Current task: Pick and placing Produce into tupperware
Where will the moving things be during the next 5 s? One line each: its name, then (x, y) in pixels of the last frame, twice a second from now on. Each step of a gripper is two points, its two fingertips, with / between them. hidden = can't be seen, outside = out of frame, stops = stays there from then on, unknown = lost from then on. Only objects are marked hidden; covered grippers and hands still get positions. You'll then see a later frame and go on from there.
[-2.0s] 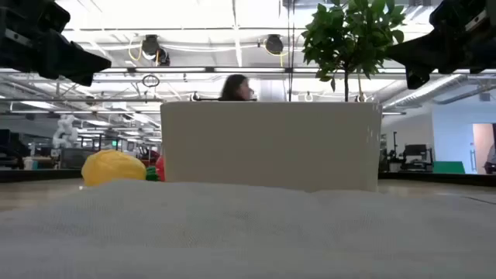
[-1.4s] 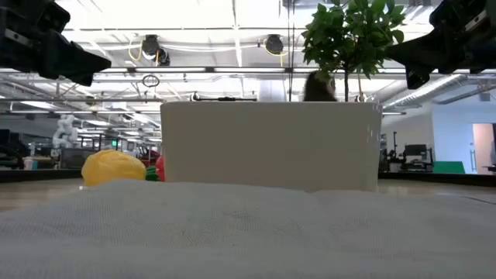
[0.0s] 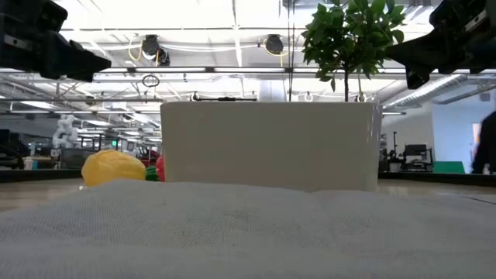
robot's left gripper: (110, 65)/(109, 65) (113, 51)/(111, 50) (113, 28)/(112, 26) (112, 15)/(111, 13) (122, 32)/(122, 31) (122, 32)/(122, 31) (122, 32)/(122, 31) (123, 33)/(122, 32) (123, 36)/(122, 36) (123, 43)/(123, 42) (123, 46)/(123, 45)
robot's right gripper: (385, 55)/(385, 55) (385, 55)/(385, 55) (385, 55)/(385, 55) (382, 49)/(382, 49) (363, 55)/(363, 55) (329, 58)/(329, 58) (300, 68)/(300, 68) (275, 75)/(275, 75) (268, 102)/(268, 102) (282, 112)/(280, 112) (295, 116)/(274, 111)

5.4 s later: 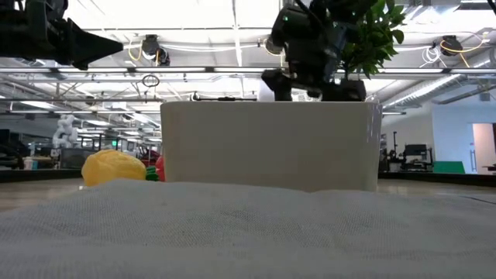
robot's right gripper: (308, 134)/(278, 125) (305, 145)/(274, 133) (302, 144)/(270, 134) (300, 155)/(270, 143) (297, 156)/(269, 146) (303, 181)/(274, 172) (300, 180)/(277, 173) (298, 179)/(278, 173) (289, 148)/(274, 143) (287, 102)/(274, 103) (284, 100)/(270, 104)

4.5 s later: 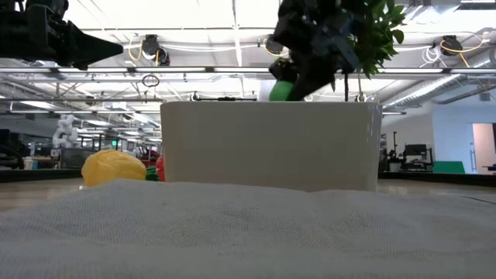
green toy pepper: (286, 99) (282, 96) (274, 109) (279, 112) (283, 116) hidden hidden hidden hidden hidden hidden
robot's left gripper: (124, 50)/(123, 49) (124, 50)/(123, 49) (124, 50)/(123, 49) (124, 52)/(123, 52) (124, 53)/(123, 53) (123, 56)/(123, 56) (123, 56)/(123, 55) (123, 60)/(123, 60) stops
robot's right gripper: (287, 102)/(274, 103) (284, 100)/(270, 104) (277, 116)/(258, 119) (284, 119)/(261, 122) (290, 130)/(262, 128) (289, 131)/(263, 130) (303, 141)/(276, 143) (302, 162)/(274, 163) (301, 171)/(271, 171) (295, 171)/(265, 169) (296, 173)/(268, 171)

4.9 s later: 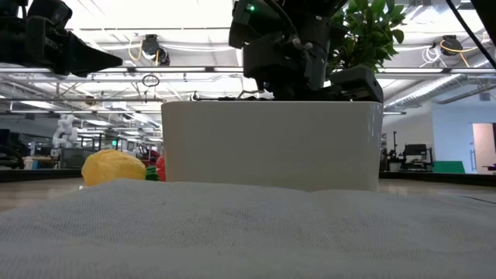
robot's right gripper: (296, 172)/(268, 171) (298, 173)/(266, 171) (290, 157)/(261, 153) (252, 93)/(239, 93) (228, 69)/(228, 69) outside outside (342, 33)/(342, 33) (350, 63)/(350, 63) stops

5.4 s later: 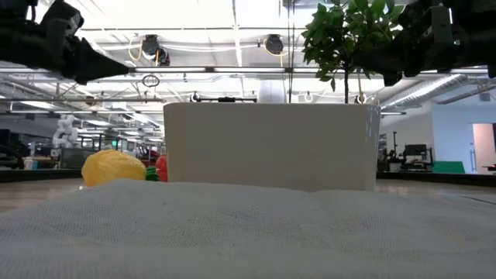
robot's left gripper: (130, 70)/(130, 70) (148, 60)/(148, 60) (173, 31)/(173, 30) (187, 68)/(187, 67) (182, 107)/(181, 107) (182, 108)/(181, 107) (191, 103)/(190, 102) (196, 104)/(182, 92) (192, 124)/(170, 116) (194, 144)/(174, 141) (192, 154)/(174, 153)
robot's right gripper: (351, 61)/(351, 61) (352, 61)/(352, 61) (352, 61)/(352, 61) (352, 65)/(352, 65) (352, 69)/(352, 69) (352, 70)/(352, 70) (353, 70)/(353, 70) (353, 73)/(353, 73) stops

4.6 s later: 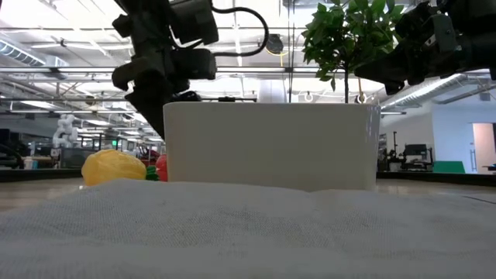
red toy tomato: (171, 168) hidden hidden hidden hidden (171, 160) (172, 130) (184, 103) (192, 84) (211, 69) (231, 75)
robot's left gripper: (194, 147)/(174, 145) (192, 154)/(174, 152) (190, 174)/(171, 174) (187, 186)/(166, 190) (183, 187)/(170, 189) (181, 173)/(166, 176) (186, 139)/(173, 139) (196, 118)/(183, 116) (208, 93)/(196, 88) (227, 81)/(216, 73) (240, 94)/(227, 83)

